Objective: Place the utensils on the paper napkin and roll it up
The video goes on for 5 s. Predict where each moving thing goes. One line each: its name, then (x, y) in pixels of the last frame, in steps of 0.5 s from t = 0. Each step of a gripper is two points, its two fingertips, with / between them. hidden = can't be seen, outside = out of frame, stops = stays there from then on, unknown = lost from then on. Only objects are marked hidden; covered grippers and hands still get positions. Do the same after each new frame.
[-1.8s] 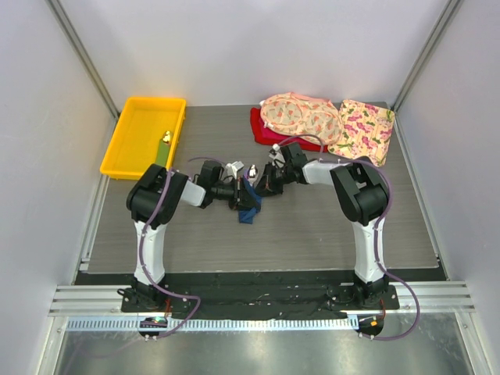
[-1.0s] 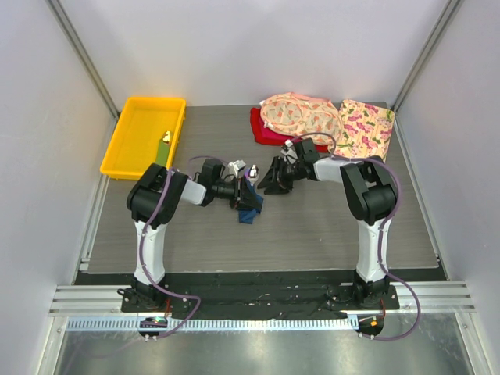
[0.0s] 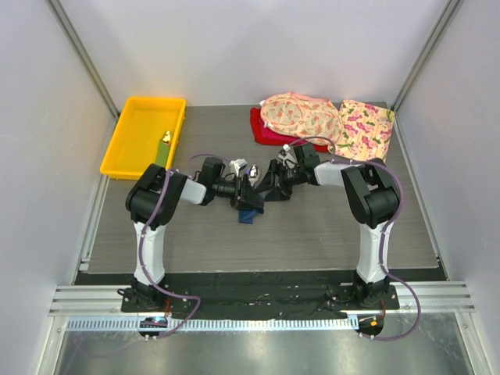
robot's left gripper: (260, 210)/(264, 206) (260, 209)/(264, 205) (260, 208)/(264, 204) (254, 203)/(257, 199) (248, 217)/(251, 215) (247, 218)/(248, 218) (247, 219)/(248, 218) (248, 219)/(249, 218) (251, 217)/(253, 216) (252, 225)/(253, 224) (249, 211)/(252, 209)
robot's right gripper: (255, 192)/(265, 200) (258, 200)/(265, 204) (265, 209)/(266, 209) (265, 209)/(266, 209) (265, 209)/(265, 209) (264, 208)/(267, 209) (260, 188)/(266, 190) (251, 203)/(254, 205) (252, 208)/(254, 209) stops

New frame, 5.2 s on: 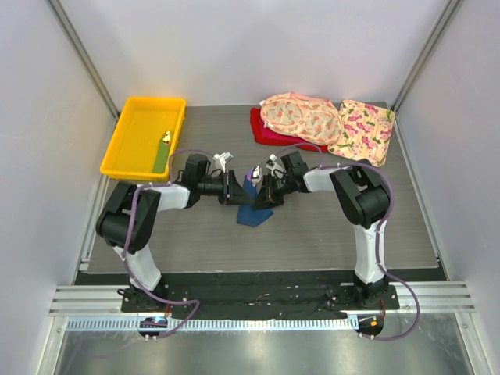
blue paper napkin: (252, 206) (253, 206) (253, 205) (253, 205) (252, 204) (252, 202) (252, 200) (254, 196) (256, 187) (251, 190) (248, 204)
shiny metal spoon: (251, 193) (251, 193) (251, 193) (251, 193) (250, 192) (249, 191) (250, 188) (250, 184) (248, 175) (241, 177) (235, 191)
iridescent utensil: (247, 195) (247, 195) (247, 195) (247, 195) (247, 195) (248, 193) (250, 190) (251, 184) (249, 175) (242, 176) (238, 189)
robot's left gripper: (251, 203)/(253, 201) (249, 220)/(250, 219) (249, 220)/(249, 219) (249, 220)/(249, 219) (249, 219)/(250, 218) (232, 189)/(241, 184) (209, 178)/(225, 175) (205, 172)/(218, 172) (211, 171)/(219, 179) (219, 171)/(224, 188) (228, 180)/(231, 204)
robot's right gripper: (252, 208)/(254, 209) (252, 205)/(256, 207) (253, 187)/(263, 191) (249, 189)/(257, 191) (251, 191)/(252, 191) (253, 188)/(253, 189) (253, 184)/(253, 184) (251, 180)/(252, 180) (249, 172)/(249, 172) (239, 171)/(239, 171) (235, 185)/(236, 184)

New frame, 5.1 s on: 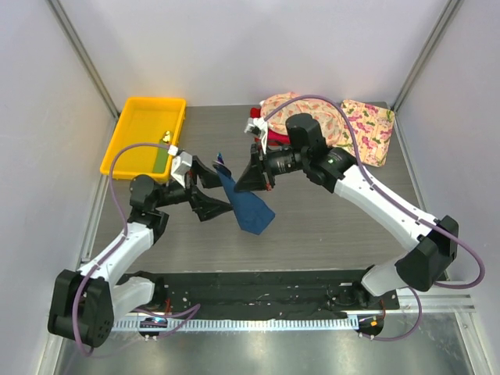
blue paper napkin: (248, 207) (247, 209) (247, 211) (248, 205) (243, 185) (242, 183) (238, 181) (235, 179) (240, 179) (246, 177) (246, 176)
shiny metal spoon: (235, 195) (235, 198) (234, 199) (231, 193) (225, 175) (225, 172) (228, 170) (231, 168) stops
iridescent utensil: (237, 191) (235, 195) (233, 198) (228, 192) (221, 175) (221, 173) (224, 171) (227, 169) stops
robot's left gripper: (231, 182)/(233, 206) (236, 190)/(237, 208) (237, 198)/(237, 200) (235, 192)/(235, 193) (229, 173)/(230, 174) (229, 171)/(230, 172) (232, 168)/(232, 168) (236, 168)/(236, 169) (237, 168)/(237, 168) (236, 164)/(237, 165) (236, 164)/(237, 164)
robot's right gripper: (234, 188)/(234, 188) (232, 196)/(232, 195) (232, 195)/(232, 194) (234, 190)/(242, 169) (258, 180)/(269, 165) (268, 177)/(268, 177) (256, 176)/(256, 176) (238, 191)/(239, 191) (255, 186)/(261, 181) (279, 170)/(288, 160) (253, 182)/(263, 171)

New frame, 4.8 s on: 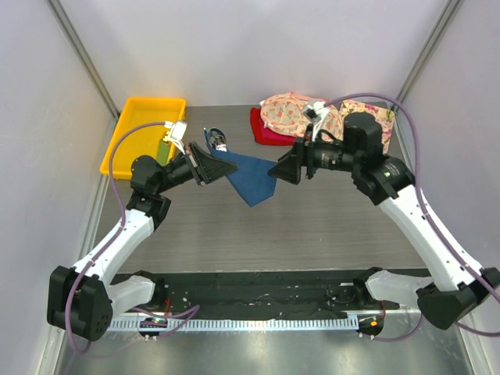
blue paper napkin: (248, 176) (243, 176) (236, 176) (238, 182) (237, 180) (237, 175) (237, 171) stops
shiny metal spoon: (232, 165) (232, 165) (233, 166) (236, 171) (236, 169) (236, 162) (236, 158) (239, 157) (242, 159) stops
iridescent utensil: (227, 166) (227, 166) (229, 167) (232, 172) (234, 170) (234, 164) (234, 160) (236, 159) (239, 160) stops
robot's left gripper: (236, 164)/(237, 164) (237, 164)/(237, 164) (239, 166)/(239, 166) (241, 171)/(241, 172) (240, 168)/(242, 173) (227, 162)/(231, 167) (237, 168)/(238, 172) stops
robot's right gripper: (268, 171)/(278, 160) (243, 187)/(253, 176) (233, 192)/(240, 183) (232, 196)/(234, 192) (232, 193)/(234, 191) (231, 184)/(232, 182) (230, 182)/(232, 180) (232, 181)/(234, 178) (235, 192)/(241, 182) (240, 198)/(242, 194) (240, 201)/(242, 196)

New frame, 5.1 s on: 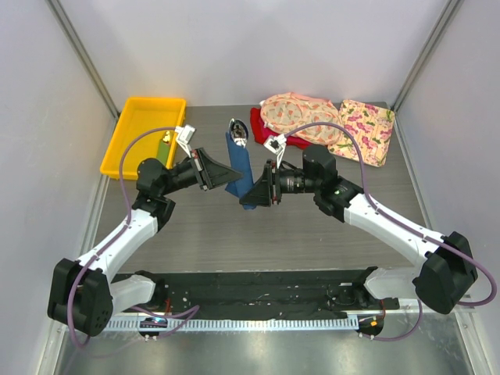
blue paper napkin: (241, 171) (239, 169) (236, 160) (234, 156) (240, 162) (239, 162) (242, 164) (245, 167) stops
shiny metal spoon: (244, 161) (243, 159) (238, 148) (237, 143) (243, 149) (241, 150) (244, 152) (248, 156) stops
iridescent utensil: (240, 162) (239, 160) (234, 149) (232, 145) (238, 150) (237, 151) (240, 153) (244, 157) stops
robot's left gripper: (240, 171)/(240, 172) (240, 171)/(240, 171) (236, 159)/(236, 160) (234, 154)/(234, 155) (240, 161)/(240, 161) (240, 162)/(240, 162) (242, 163)/(242, 163) (247, 168)/(247, 169) (247, 168)/(247, 170) (247, 168)/(248, 170) (250, 171)/(250, 173)
robot's right gripper: (240, 201)/(242, 197) (240, 201)/(241, 199) (241, 211)/(246, 205) (249, 218)/(256, 208) (250, 154)/(256, 149) (244, 153)/(247, 151) (245, 160)/(247, 153) (240, 164)/(241, 160) (240, 161)/(241, 160) stops

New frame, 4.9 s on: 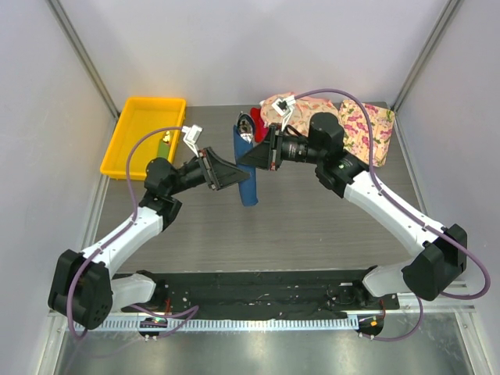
robot's left gripper: (248, 170)/(250, 173) (249, 177)/(250, 177) (250, 179)/(250, 180) (251, 178)/(250, 179) (251, 177)/(251, 177) (252, 176)/(254, 177) (253, 178)/(253, 178) (255, 178)/(255, 179) (254, 178)/(255, 178) (254, 177)/(254, 178) (248, 181)/(249, 181)
robot's right gripper: (238, 160)/(239, 159) (240, 162)/(241, 161) (237, 165)/(245, 158) (241, 170)/(243, 164) (241, 168)/(242, 167) (243, 167)/(245, 166) (241, 169)/(246, 166) (242, 169)/(248, 163) (245, 167)/(246, 166) (244, 166)/(245, 166) (241, 166)/(249, 162)

